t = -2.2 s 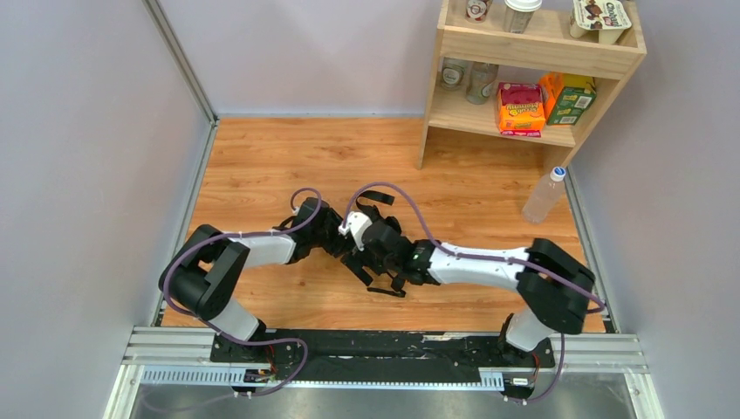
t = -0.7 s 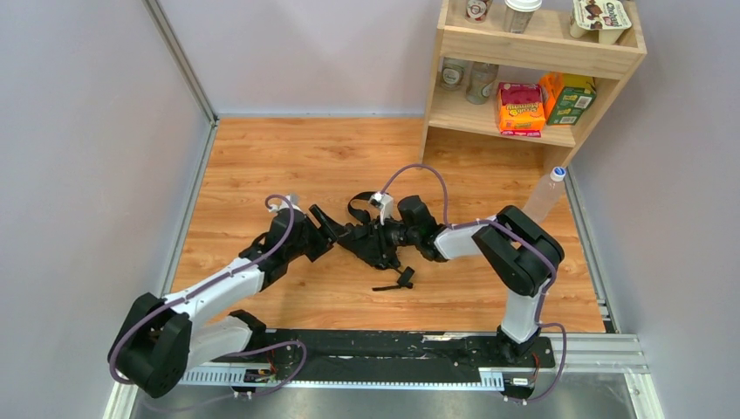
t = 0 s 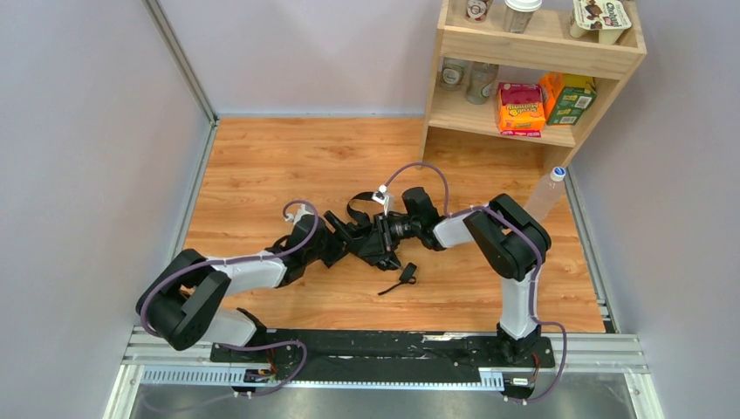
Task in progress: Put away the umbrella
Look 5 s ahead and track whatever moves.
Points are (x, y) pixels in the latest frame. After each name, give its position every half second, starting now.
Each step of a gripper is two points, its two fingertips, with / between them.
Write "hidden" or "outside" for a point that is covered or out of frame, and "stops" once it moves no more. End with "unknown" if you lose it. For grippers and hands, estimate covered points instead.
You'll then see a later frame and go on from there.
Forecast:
robot's left gripper: (346, 248)/(360, 233) (351, 248)/(365, 231) (348, 255)/(358, 236) (355, 251)/(364, 233) (361, 244)/(367, 233) (363, 248)/(369, 237) (357, 251)/(364, 241) (342, 256)/(357, 238) (340, 250)/(355, 235) (354, 247)/(368, 231) (359, 249)/(364, 242)
robot's right gripper: (360, 255)/(363, 254) (362, 251)/(365, 250) (357, 259)/(360, 258) (359, 253)/(362, 252) (363, 248)/(368, 247) (363, 264)/(387, 244) (368, 257)/(382, 242) (364, 258)/(371, 252) (362, 254)/(367, 250) (361, 259)/(366, 256) (359, 265)/(375, 258)

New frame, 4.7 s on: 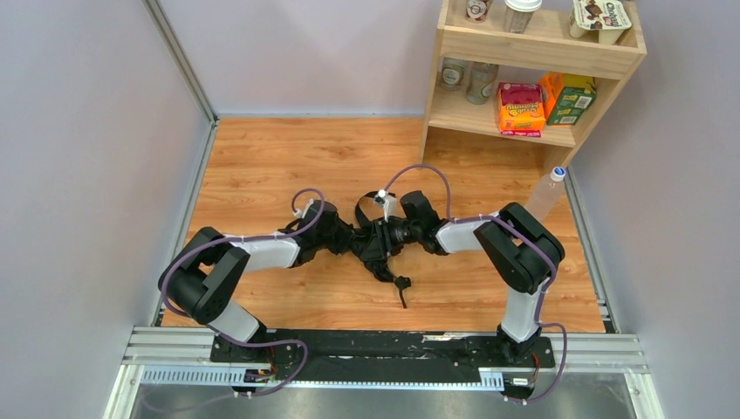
robot's left gripper: (360, 241)/(362, 237) (357, 253)/(363, 246) (353, 258)/(358, 251) (350, 256)/(355, 249) (328, 241)/(345, 228) (341, 250)/(358, 236) (352, 245)/(367, 230) (361, 237)/(363, 235) (367, 235)/(367, 235) (359, 232)/(360, 230) (332, 249)/(347, 236)
robot's right gripper: (361, 258)/(366, 256) (360, 279)/(383, 259) (357, 273)/(377, 248) (362, 267)/(367, 261) (358, 258)/(364, 253) (359, 255)/(364, 252) (360, 254)/(364, 252) (361, 252)/(367, 250) (358, 261)/(382, 246) (371, 249)/(375, 246) (367, 250)/(371, 248)

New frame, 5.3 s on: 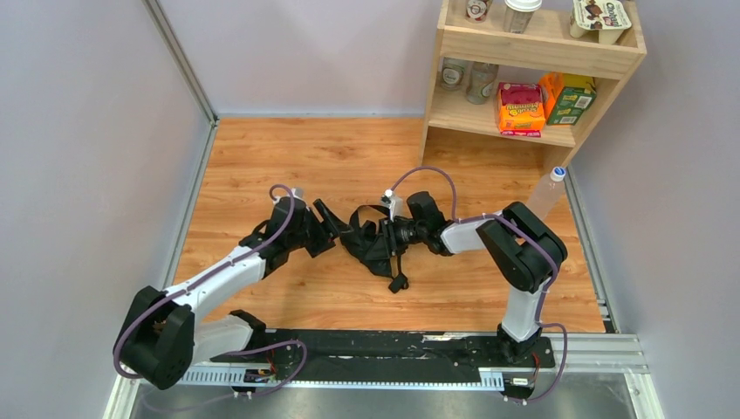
robot's left gripper: (335, 242)/(351, 228) (346, 254)/(359, 236) (359, 250)/(372, 235) (356, 253)/(369, 237) (349, 252)/(364, 234) (354, 251)/(367, 237) (364, 245)/(370, 239) (365, 248)/(372, 241) (365, 248)/(372, 240) (353, 248)/(368, 232) (328, 232)/(344, 218)
robot's right gripper: (366, 257)/(370, 255) (367, 258)/(371, 256) (369, 256)/(373, 255) (367, 260)/(371, 259) (365, 263)/(369, 261) (366, 259)/(370, 257) (369, 258)/(381, 253) (355, 264)/(378, 240) (373, 248)/(381, 242) (365, 246)/(373, 240) (361, 245)/(368, 241)

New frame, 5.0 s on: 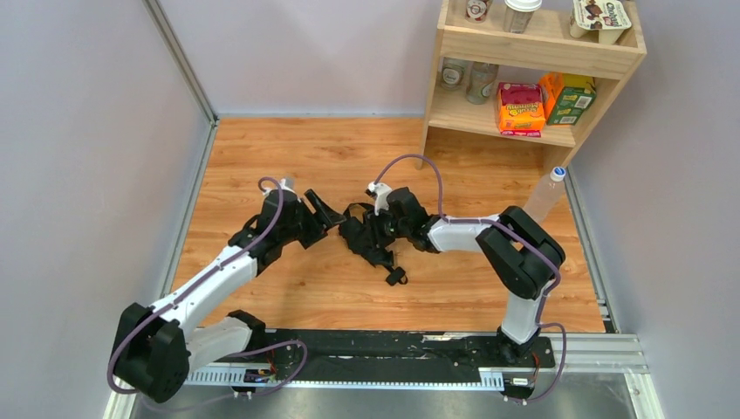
robot's left gripper: (328, 232)/(344, 218) (338, 244)/(353, 229) (350, 235)/(363, 219) (359, 230)/(362, 226) (364, 232)/(369, 227) (358, 231)/(362, 226) (324, 237)/(341, 224) (331, 254)/(348, 239) (350, 255)/(364, 241) (365, 251)/(370, 246) (367, 249)/(372, 243)
robot's right gripper: (361, 245)/(368, 241) (361, 244)/(368, 241) (362, 241)/(368, 239) (365, 238)/(373, 236) (365, 258)/(389, 240) (375, 246)/(379, 244) (360, 256)/(364, 252) (358, 258)/(362, 256) (360, 257)/(365, 255) (363, 263)/(381, 254) (366, 267)/(390, 247)

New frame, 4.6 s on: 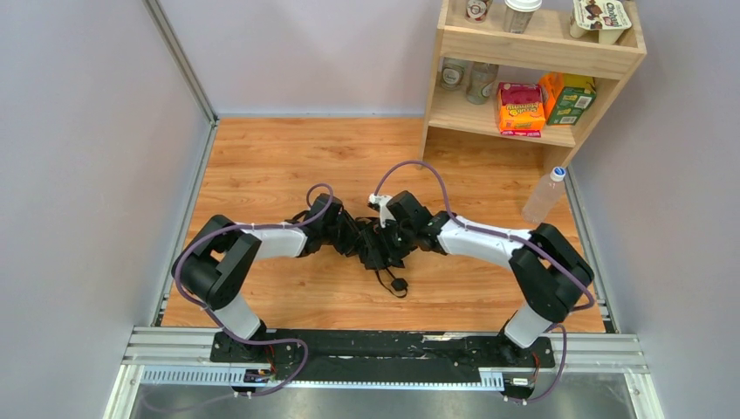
black folding umbrella: (373, 244) (373, 245) (380, 243) (388, 240) (393, 239) (395, 244) stops
robot's left gripper: (366, 251)/(372, 245) (366, 249)/(372, 242) (359, 246)/(365, 239) (327, 216)/(346, 213) (345, 214)/(361, 217) (359, 239)/(367, 244) (361, 242)/(365, 246) (353, 235)/(359, 239) (343, 247)/(349, 258) (345, 262)/(343, 281) (352, 281)/(341, 303)
robot's right gripper: (366, 266)/(388, 253) (366, 269)/(389, 248) (370, 254)/(376, 250) (390, 259)/(396, 255) (395, 256)/(400, 250) (396, 257)/(401, 252) stops

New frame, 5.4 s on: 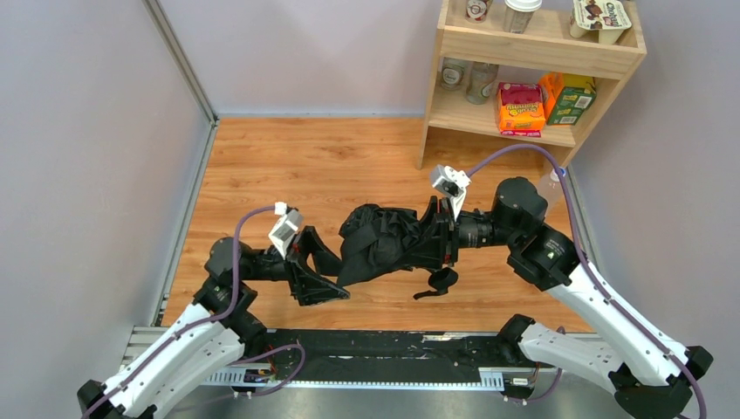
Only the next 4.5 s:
black folding umbrella: (390, 244) (390, 246) (391, 248) (391, 244) (389, 226) (386, 208) (386, 212) (395, 175) (389, 166) (374, 217)
robot's left gripper: (355, 272)/(350, 292) (344, 266)/(341, 291) (364, 269)/(355, 291) (348, 292)/(348, 292) (359, 280)/(359, 280) (368, 280)/(368, 280) (353, 259)/(364, 265) (325, 255)/(341, 261) (310, 261)/(326, 265) (299, 267)/(315, 265)
robot's right gripper: (393, 259)/(393, 251) (399, 266)/(397, 257) (396, 265)/(394, 256) (398, 264)/(397, 256) (394, 237)/(399, 230) (387, 219)/(392, 215) (389, 226)/(391, 222) (397, 186)/(402, 182) (402, 164)/(407, 158) (377, 236)/(380, 229)

